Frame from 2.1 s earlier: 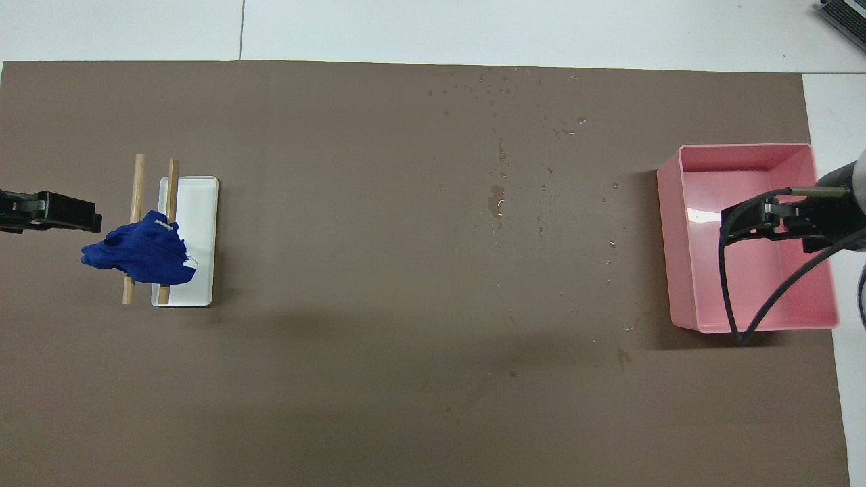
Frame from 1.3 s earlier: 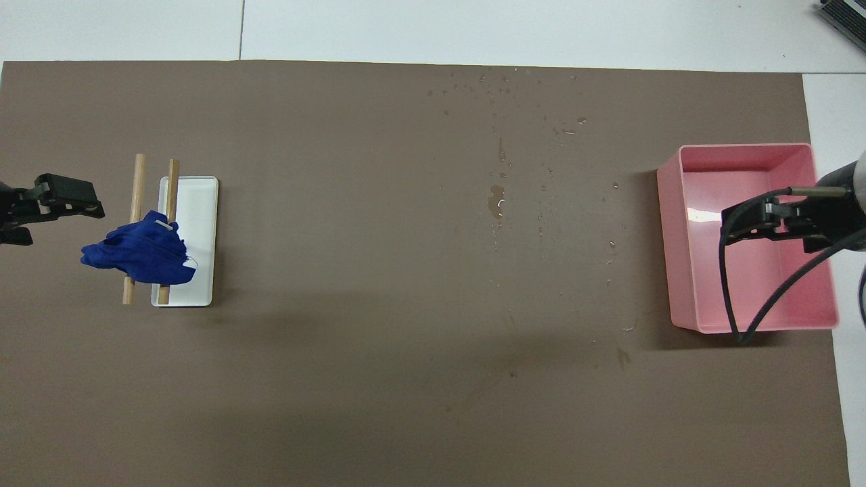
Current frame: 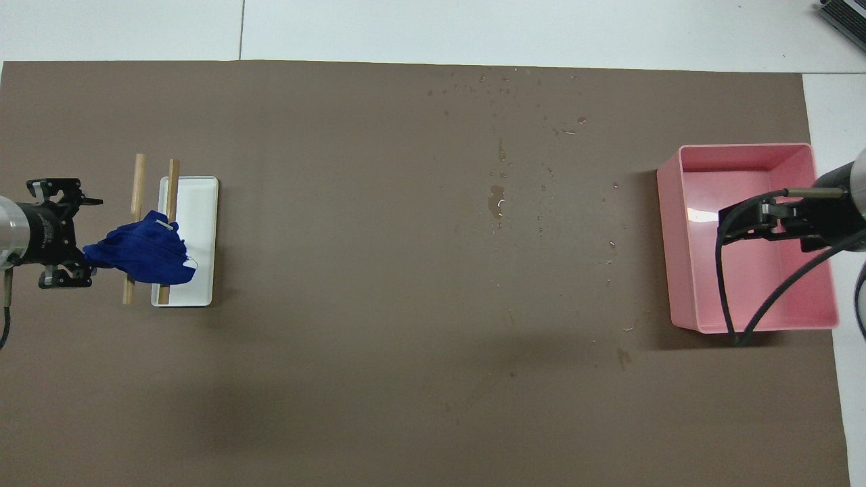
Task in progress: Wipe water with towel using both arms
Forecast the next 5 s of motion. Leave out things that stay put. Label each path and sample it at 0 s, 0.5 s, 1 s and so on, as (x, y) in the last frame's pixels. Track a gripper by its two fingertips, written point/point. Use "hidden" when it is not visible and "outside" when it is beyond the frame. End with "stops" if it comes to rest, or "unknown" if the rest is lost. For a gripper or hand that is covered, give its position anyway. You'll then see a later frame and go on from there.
blue towel: (141, 250) (155, 249) (163, 248) (168, 240) (234, 223) (348, 227) (448, 246) (500, 256) (498, 253) (501, 239) (510, 204)
robot's left gripper: (91, 202)/(99, 260) (127, 210)/(130, 262) (142, 234)/(141, 249) (140, 224)/(138, 237) (219, 202)/(219, 217) (366, 214)/(368, 231) (461, 237)/(466, 256) (495, 241)/(501, 260) (490, 232)/(496, 252) (462, 209)/(476, 253) (294, 136)/(334, 205)
robot's right gripper: (801, 243)/(723, 236) (801, 245)/(722, 238) (792, 246)/(725, 241) (787, 244)/(726, 239) (733, 249)/(674, 225) (612, 259)/(566, 200) (531, 262)/(502, 192) (508, 260)/(483, 194) (491, 249)/(486, 235) (498, 246)/(493, 237) (530, 184)/(526, 175)

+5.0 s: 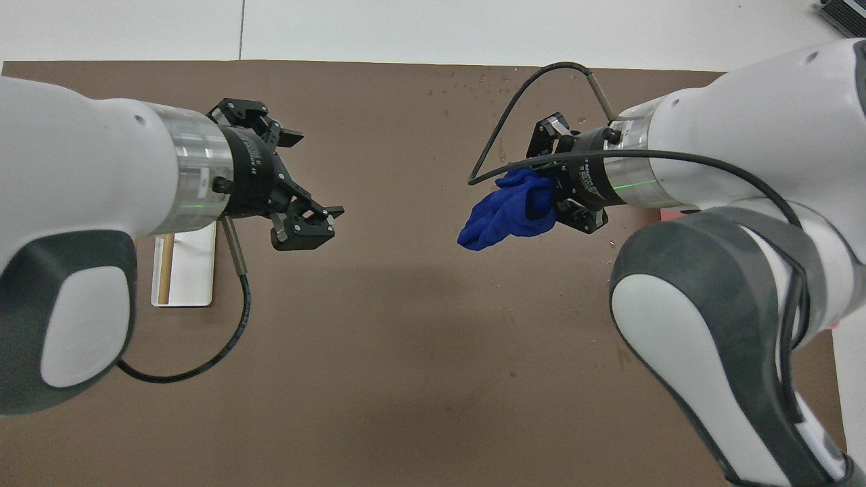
blue towel: (510, 210) (509, 135) (511, 111) (507, 112) (498, 138) (486, 189) (499, 258) (535, 296) (607, 280) (720, 260) (739, 263)
robot's left gripper: (304, 137)/(344, 208) (215, 166)/(230, 239) (140, 202)/(107, 267) (118, 239)/(48, 260) (99, 247)/(23, 246) (98, 248)/(23, 244) (108, 245)/(34, 238) (106, 220)/(34, 213) (112, 221)/(39, 216) (125, 216)/(51, 212) (118, 215)/(44, 212)
robot's right gripper: (528, 191)/(523, 181) (525, 116)/(522, 108) (522, 81)/(519, 75) (512, 87)/(509, 82) (504, 108)/(500, 103) (491, 168)/(488, 163) (505, 235)/(501, 230) (546, 295)/(540, 290) (665, 236)/(657, 231) (755, 228)/(748, 224) (740, 249)/(733, 246)

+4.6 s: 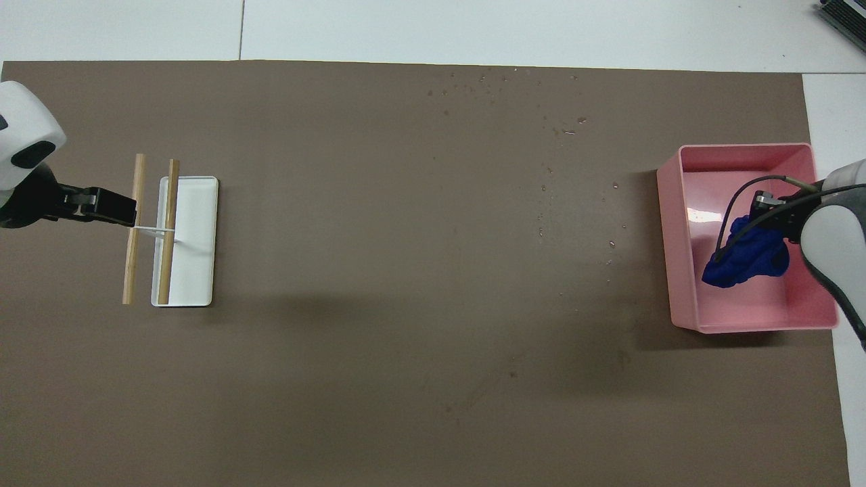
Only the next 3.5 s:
blue towel: (747, 256) (737, 265) (731, 274) stops
robot's right gripper: (754, 231)/(747, 228) (740, 252)/(731, 249) (785, 243)/(734, 231) (736, 225)/(672, 225) (779, 215)/(702, 212) (774, 231)/(698, 227) (781, 229)/(704, 224) (794, 227)/(717, 221)

